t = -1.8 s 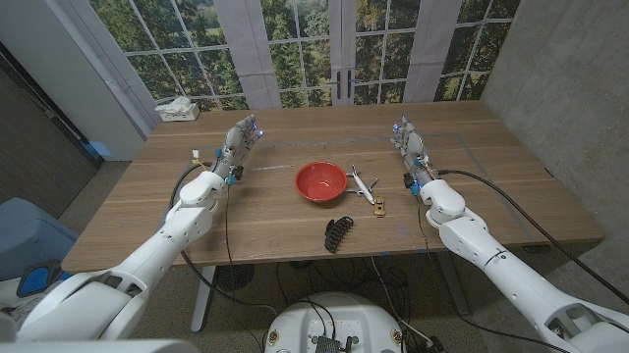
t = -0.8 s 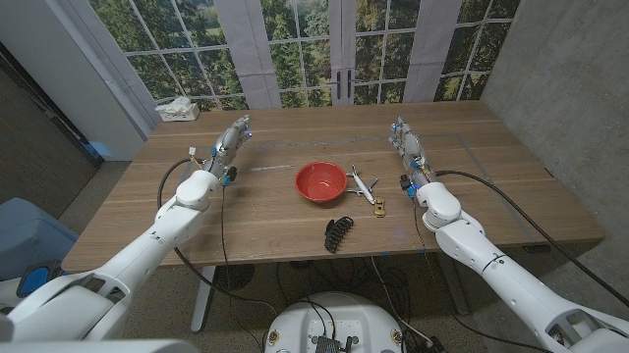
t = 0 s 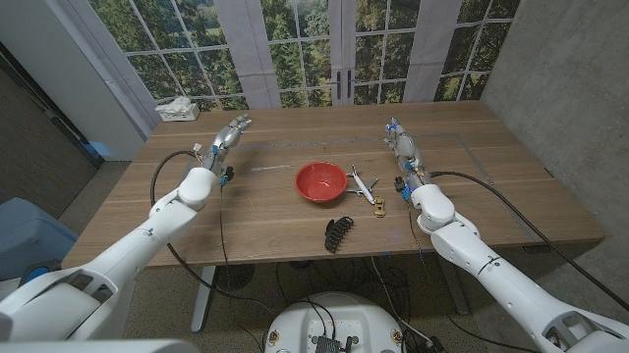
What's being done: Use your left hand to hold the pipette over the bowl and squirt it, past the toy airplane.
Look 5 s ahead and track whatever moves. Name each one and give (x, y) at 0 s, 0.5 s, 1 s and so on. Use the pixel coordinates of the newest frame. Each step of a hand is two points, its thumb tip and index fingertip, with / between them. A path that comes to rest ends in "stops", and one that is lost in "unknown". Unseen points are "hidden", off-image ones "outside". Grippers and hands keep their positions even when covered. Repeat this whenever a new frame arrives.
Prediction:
left robot hand: (242, 131)/(251, 121) (251, 125)/(251, 117) (259, 125)/(249, 116) (262, 130)/(251, 118) (262, 136)/(253, 122) (259, 141)/(255, 128) (256, 146)/(256, 133) (254, 147)/(254, 137) (253, 147)/(253, 140) (253, 149)/(252, 144) (255, 153)/(254, 149)

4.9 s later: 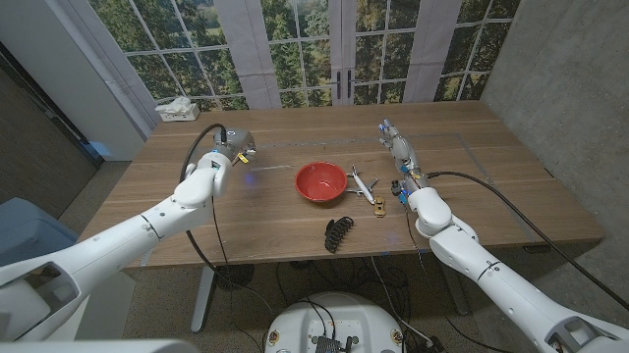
left robot hand: (255, 152)/(254, 148) (256, 157)/(254, 152) (257, 160)/(255, 155) (258, 162)/(255, 158) (259, 163)/(255, 159) (260, 165)/(255, 161) (260, 165)/(257, 162) (260, 164)/(258, 162) (260, 164)/(258, 161) (259, 161)/(257, 157) (257, 158)/(255, 153)

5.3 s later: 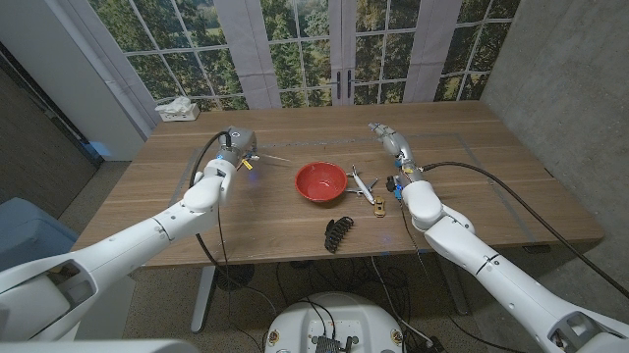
clear plastic pipette: (269, 156) (269, 149) (269, 144) (270, 139) (271, 134) (273, 129) (274, 125) (276, 120) (279, 116) (282, 116) (285, 116)
left robot hand: (257, 156)/(255, 150) (254, 148)/(253, 143) (253, 142)/(252, 136) (253, 136)/(252, 130) (254, 130)/(255, 125) (255, 124)/(257, 118) (257, 117)/(259, 112) (260, 112)/(263, 107) (264, 107)/(267, 103) (269, 104)/(273, 100) (274, 104)/(277, 100)
right robot hand: (376, 137)/(371, 126) (372, 137)/(363, 127) (365, 134)/(356, 128) (355, 131)/(350, 126) (344, 128)/(347, 122) (339, 129)/(342, 122) (333, 130)/(336, 122) (328, 130)/(331, 122) (323, 129)/(327, 121) (320, 127)/(323, 118) (316, 125)/(319, 116)

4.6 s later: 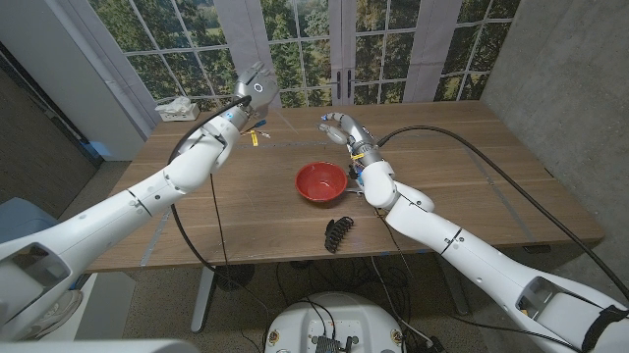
clear plastic pipette: (283, 116) (286, 117) (288, 116) (291, 116) stops
left robot hand: (270, 104)/(274, 100) (275, 104)/(278, 100) (279, 103)/(283, 99) (282, 103)/(286, 99) (287, 104)/(290, 100) (290, 105)/(294, 100) stops
right robot hand: (319, 126)/(322, 118) (315, 125)/(318, 116) (311, 124)/(313, 116) (306, 123)/(309, 115) (303, 123)/(305, 116) (300, 124)/(302, 118) (298, 125)/(300, 119) (296, 125)/(297, 119) stops

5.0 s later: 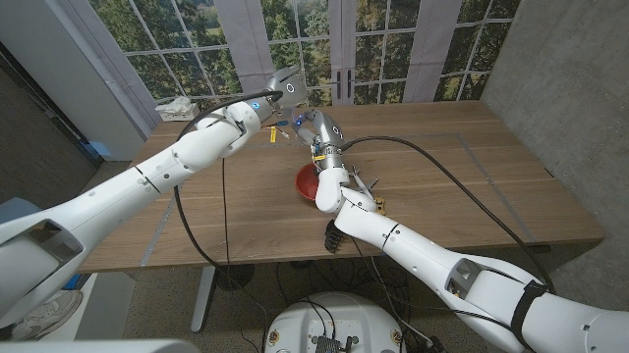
clear plastic pipette: (294, 120) (293, 120) (293, 119) (294, 119) (295, 120) (297, 120) (299, 119) (304, 118) (307, 117) stops
left robot hand: (293, 106)/(297, 102) (293, 106)/(297, 102) (293, 106)/(298, 101) (292, 105)/(301, 98) (291, 104)/(303, 94) (291, 100)/(302, 82) (291, 88)/(296, 68) (285, 82)/(284, 62) (286, 82)/(277, 61) (289, 83)/(278, 65) (290, 85)/(284, 72)
right robot hand: (293, 125)/(296, 122) (293, 124)/(296, 121) (293, 123)/(296, 120) (293, 123)/(296, 120) (294, 124)/(297, 121) (296, 124)/(298, 121) (299, 124)/(302, 120) (303, 123)/(306, 119) (306, 121)/(309, 117) stops

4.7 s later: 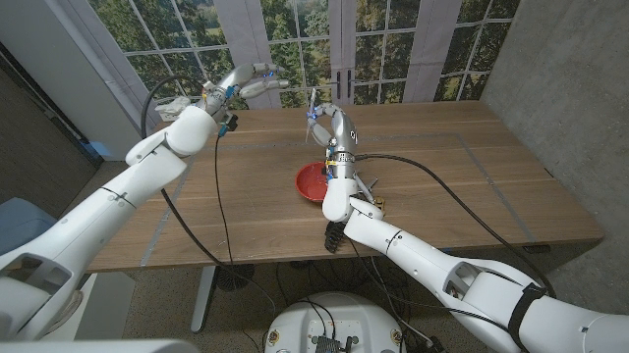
left robot hand: (289, 83)/(279, 69) (291, 85)/(288, 75) (294, 87)/(297, 81) (298, 92)/(304, 85) (300, 96)/(308, 88) (299, 97)/(307, 88) (297, 98)/(306, 89) (299, 99)/(307, 89) (302, 99)/(310, 89) (305, 99)/(313, 89) (310, 99)/(317, 90)
right robot hand: (309, 120)/(312, 115) (309, 119)/(311, 113) (309, 118)/(311, 112) (306, 118)/(308, 112) (303, 119)/(306, 112) (301, 119)/(304, 112) (299, 119)/(302, 112) (301, 119)/(304, 111) (305, 119)/(309, 110) (314, 119)/(317, 108) (331, 116)/(331, 104)

